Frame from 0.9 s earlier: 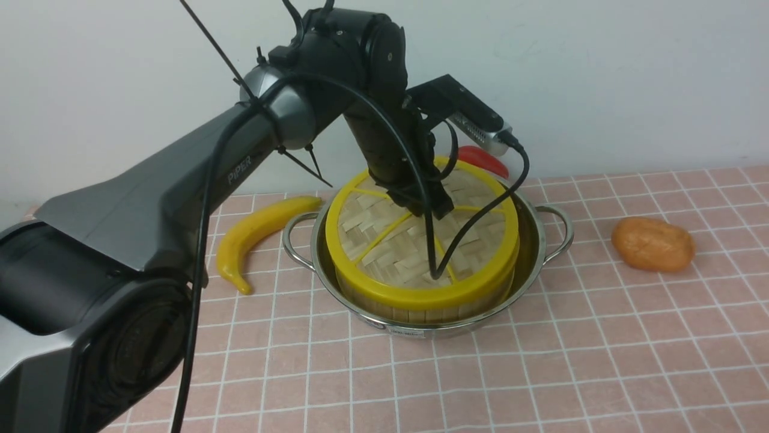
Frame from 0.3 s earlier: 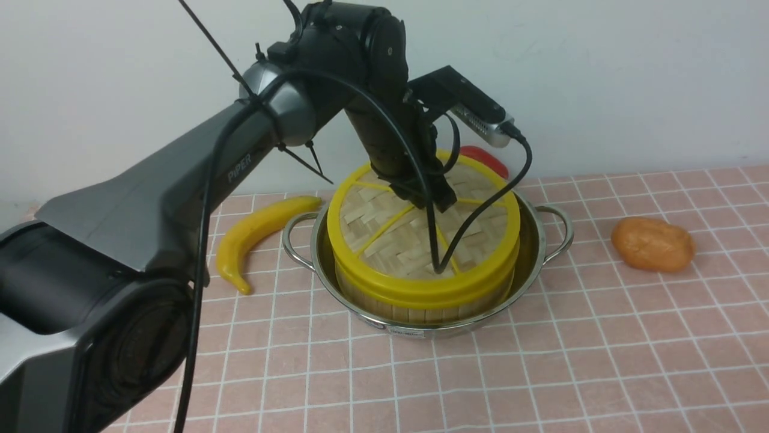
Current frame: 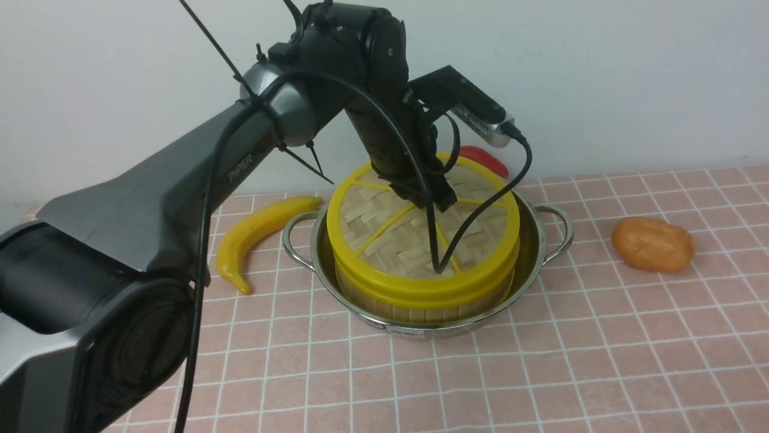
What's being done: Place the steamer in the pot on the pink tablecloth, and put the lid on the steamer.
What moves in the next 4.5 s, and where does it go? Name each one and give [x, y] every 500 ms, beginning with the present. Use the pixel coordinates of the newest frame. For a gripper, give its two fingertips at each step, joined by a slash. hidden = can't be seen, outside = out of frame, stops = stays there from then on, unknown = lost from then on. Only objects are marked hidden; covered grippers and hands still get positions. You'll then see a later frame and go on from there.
robot's left gripper: [420, 191]/[428, 199] [423, 200]/[430, 208] [387, 69]/[411, 89] outside outside [4, 341]/[25, 339] outside outside stops

